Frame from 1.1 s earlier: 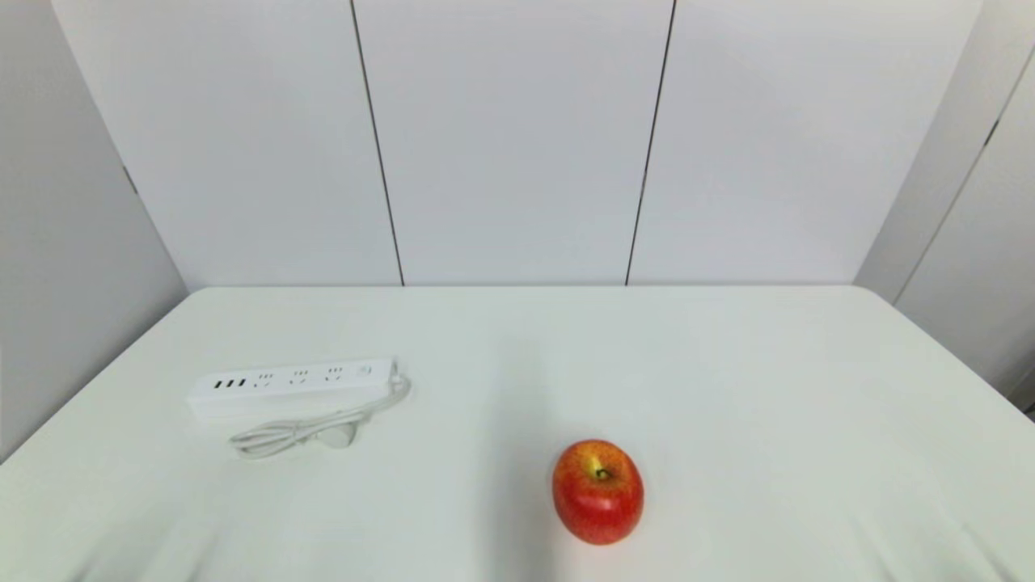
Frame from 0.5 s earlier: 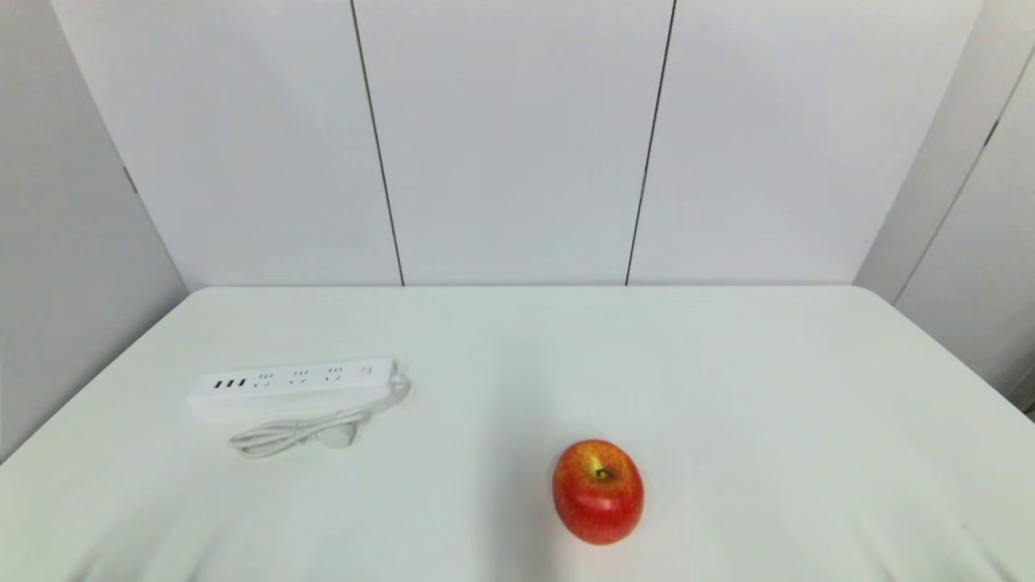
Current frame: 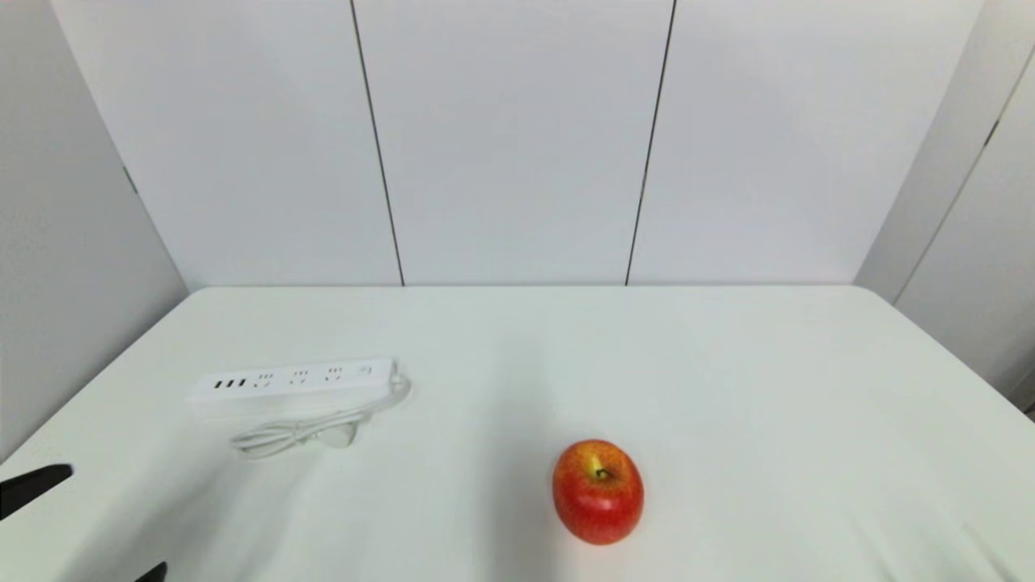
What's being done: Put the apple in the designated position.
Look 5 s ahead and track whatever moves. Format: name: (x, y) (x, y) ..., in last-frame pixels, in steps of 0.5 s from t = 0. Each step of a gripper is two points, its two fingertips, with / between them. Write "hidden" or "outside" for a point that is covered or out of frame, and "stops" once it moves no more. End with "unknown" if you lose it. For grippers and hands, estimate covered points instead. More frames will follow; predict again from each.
red apple: (598, 491) (598, 491) (598, 491) (598, 491) (598, 491) (602, 495) (604, 455) (398, 376) (147, 310) (100, 394) (76, 401)
black robot gripper: (73, 469)/(165, 564) (302, 452)/(387, 559) (506, 437)/(582, 555) (539, 440)/(602, 559) (571, 443)/(622, 562) (588, 455)/(632, 551) (592, 416)/(639, 502) (380, 350)/(441, 405) (123, 298)/(199, 318) (77, 373)/(155, 387) (57, 381)/(128, 391)

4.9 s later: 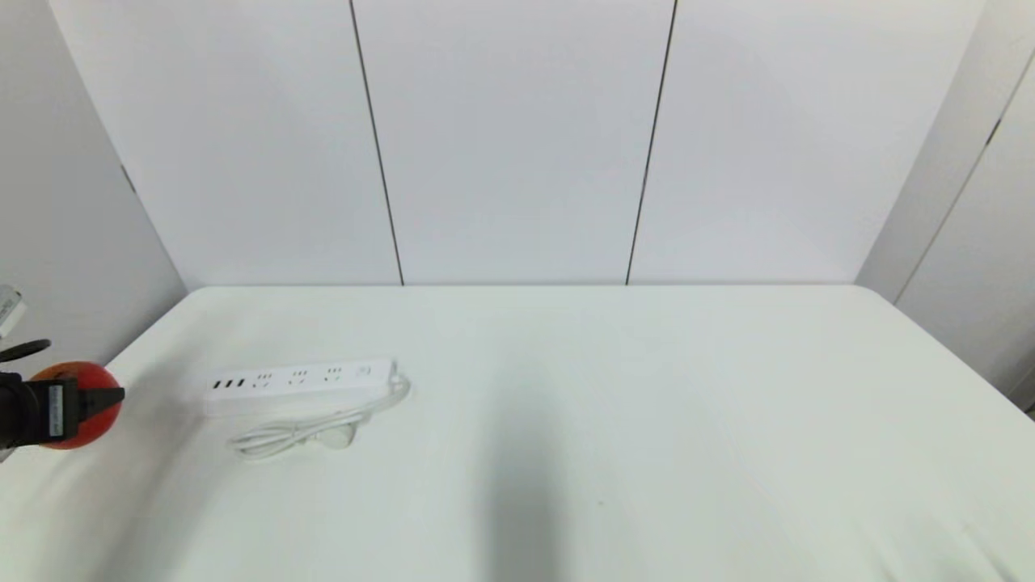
red apple: (71, 404) (88, 393) (117, 385) (135, 381) stops
black robot gripper: (52, 383)/(125, 393) (71, 375)/(138, 384) (101, 367)/(164, 377) (116, 362)/(179, 371) (97, 355)/(176, 365) (51, 371)/(151, 383) (19, 446)/(139, 474) outside outside outside outside

